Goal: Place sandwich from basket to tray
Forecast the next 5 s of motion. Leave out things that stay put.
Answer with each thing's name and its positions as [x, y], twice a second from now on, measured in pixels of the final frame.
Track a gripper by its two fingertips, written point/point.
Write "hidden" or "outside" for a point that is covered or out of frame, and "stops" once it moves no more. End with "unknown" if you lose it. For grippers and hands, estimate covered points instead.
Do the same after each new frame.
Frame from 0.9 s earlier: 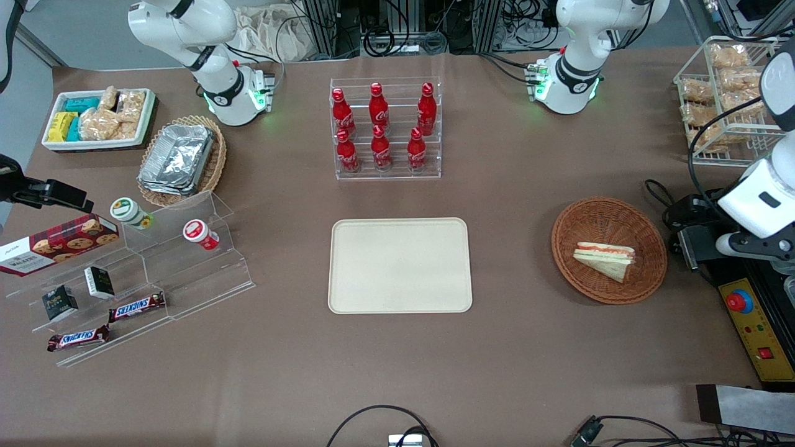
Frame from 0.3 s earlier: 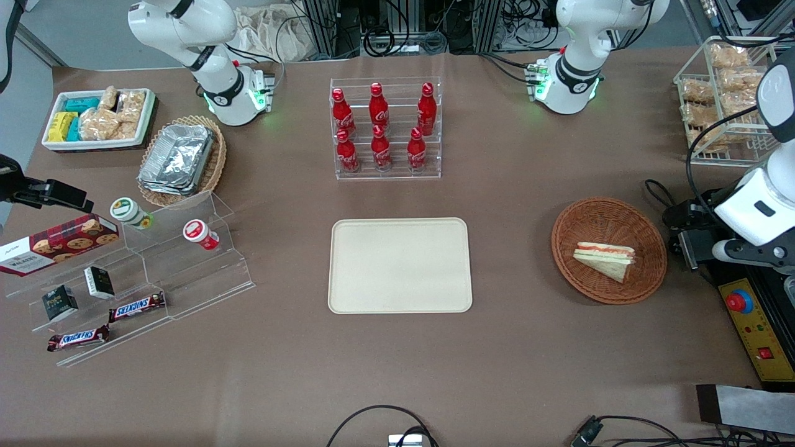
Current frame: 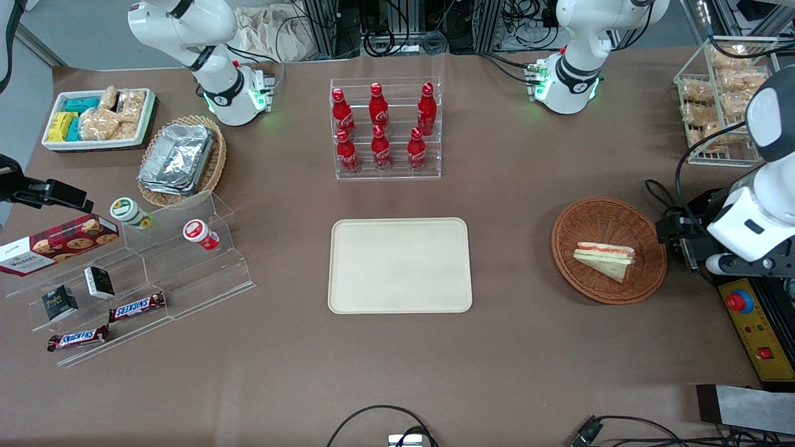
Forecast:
wrapped triangular sandwich: [605, 260] [605, 260] [605, 260] [605, 260] [605, 260] [605, 260] [605, 260] [603, 260] [618, 260] [566, 260] hidden
gripper: [661, 240]/[712, 240] [646, 262]/[685, 248] [626, 274]/[653, 251] [611, 277]/[634, 254] [612, 274]/[634, 250] [620, 272]/[642, 245] [616, 272]/[634, 245] [610, 272]/[622, 254] [624, 270]/[633, 259] [592, 273]/[601, 269] [460, 255]/[469, 255]

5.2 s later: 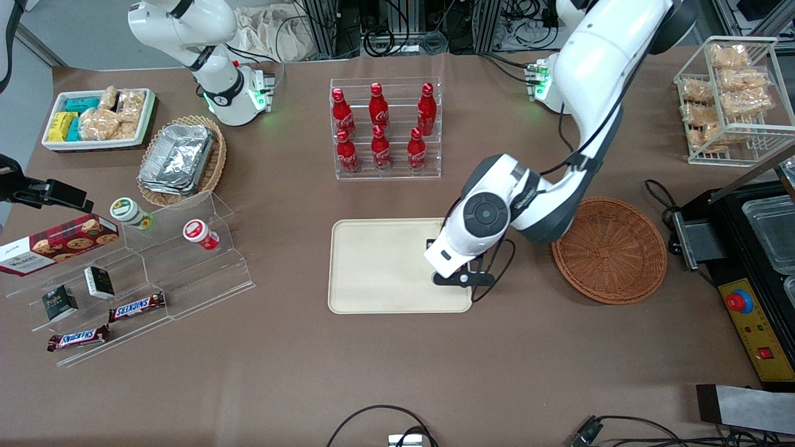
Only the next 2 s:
gripper: [446, 254]/[455, 254] [443, 263]/[455, 263] [426, 273]/[458, 275] [468, 258]/[511, 256] [532, 187]/[579, 187]

